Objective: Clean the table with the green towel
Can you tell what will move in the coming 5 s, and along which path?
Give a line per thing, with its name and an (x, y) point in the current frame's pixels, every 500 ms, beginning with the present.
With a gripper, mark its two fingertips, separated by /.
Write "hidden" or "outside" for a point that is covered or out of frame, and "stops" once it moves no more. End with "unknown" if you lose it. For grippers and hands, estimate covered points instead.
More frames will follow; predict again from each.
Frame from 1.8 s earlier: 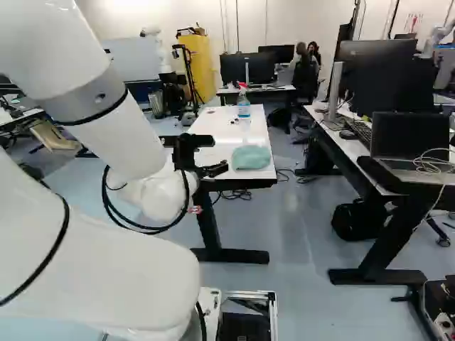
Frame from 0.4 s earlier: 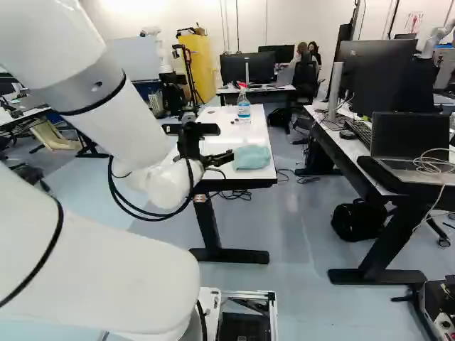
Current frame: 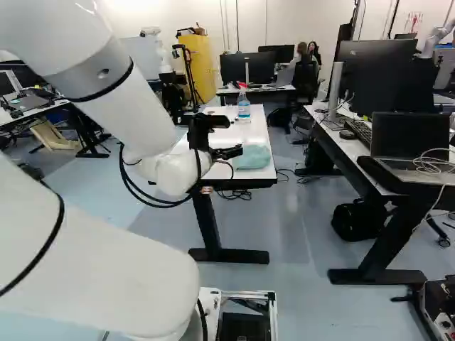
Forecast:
robot's right gripper: (210, 146)/(241, 148) (222, 143)/(253, 146) (234, 144)/(263, 148) (239, 148)/(268, 152) (241, 151)/(269, 154) (242, 151)/(269, 153) (243, 152)/(270, 154) (243, 152)/(270, 154) (249, 153)/(265, 154) (256, 154)/(258, 154) (256, 147)/(258, 147)

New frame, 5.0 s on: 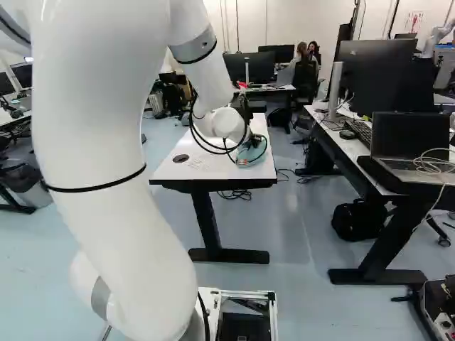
green towel: (251, 155) (250, 151) (247, 147) (243, 143) (236, 139) (227, 137) (221, 135) (215, 134) (211, 135) (208, 136) (208, 138)
robot's right gripper: (256, 147)/(258, 147) (254, 142)/(256, 142) (251, 139)/(253, 139) (247, 134)/(249, 134) (239, 129)/(241, 129) (231, 128)/(234, 128) (224, 126)/(226, 126) (220, 124)/(222, 124) (214, 123)/(216, 123) (211, 126)/(213, 126) (210, 130)/(212, 130)

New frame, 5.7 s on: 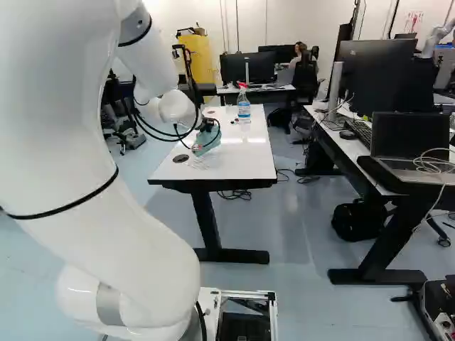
green towel: (207, 141) (207, 147) (208, 152) (208, 156) (208, 159) (207, 160) (206, 160) (206, 160) (208, 159) (207, 157) (205, 155)
robot's right gripper: (210, 131)/(212, 131) (210, 137)/(212, 137) (211, 143)/(213, 143) (211, 147)/(213, 147) (211, 152)/(213, 152) (211, 157)/(212, 157) (210, 161)/(212, 161) (210, 161)/(212, 161) (213, 159)/(215, 159) (215, 153)/(217, 153) (208, 152)/(210, 152)

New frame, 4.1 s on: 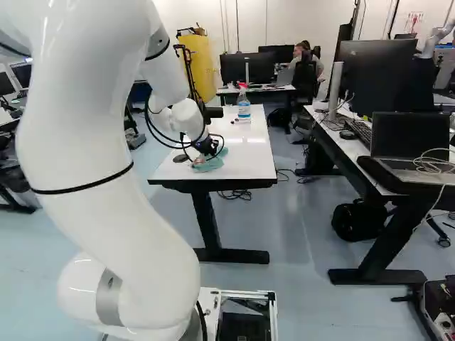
green towel: (209, 158) (207, 156) (205, 154) (199, 157) (194, 159) (195, 162) (202, 165) (209, 165) (212, 161) (215, 157) (211, 155)
robot's right gripper: (214, 158)/(216, 158) (215, 153)/(217, 153) (206, 152)/(208, 152) (197, 153)/(199, 153) (192, 158)/(194, 158) (197, 162)/(199, 162) (206, 165)/(208, 165) (217, 163)/(219, 163) (223, 158)/(225, 158) (222, 153)/(224, 153) (214, 152)/(216, 152)

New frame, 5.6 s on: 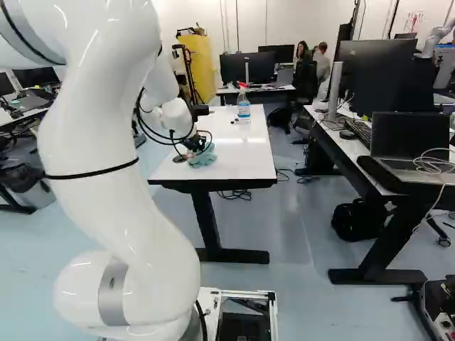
green towel: (202, 155) (196, 158) (198, 162) (204, 163) (210, 163) (210, 164) (209, 166) (207, 167) (201, 169) (196, 170) (196, 170)
robot's right gripper: (202, 153)/(204, 153) (196, 158)/(198, 158) (200, 162)/(202, 162) (210, 163)/(212, 163) (218, 160)/(220, 160) (218, 158)/(220, 158) (216, 159)/(218, 159) (212, 161)/(214, 161) (206, 162)/(208, 162) (201, 164)/(204, 164) (201, 163)/(203, 163)

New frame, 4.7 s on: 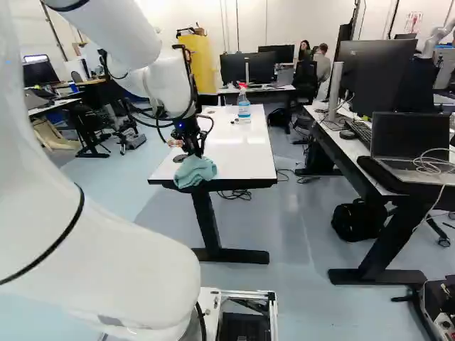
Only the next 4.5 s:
green towel: (195, 170) (196, 170) (209, 162) (221, 157) (232, 153) (244, 150) (250, 146) (253, 155) stops
robot's right gripper: (201, 163)/(203, 163) (202, 163)/(205, 163) (215, 155)/(217, 155) (227, 148)/(229, 148) (238, 146)/(240, 147) (250, 143)/(252, 144) (256, 140)/(258, 140) (254, 139)/(261, 140) (244, 134)/(271, 140) (243, 134)/(271, 140)

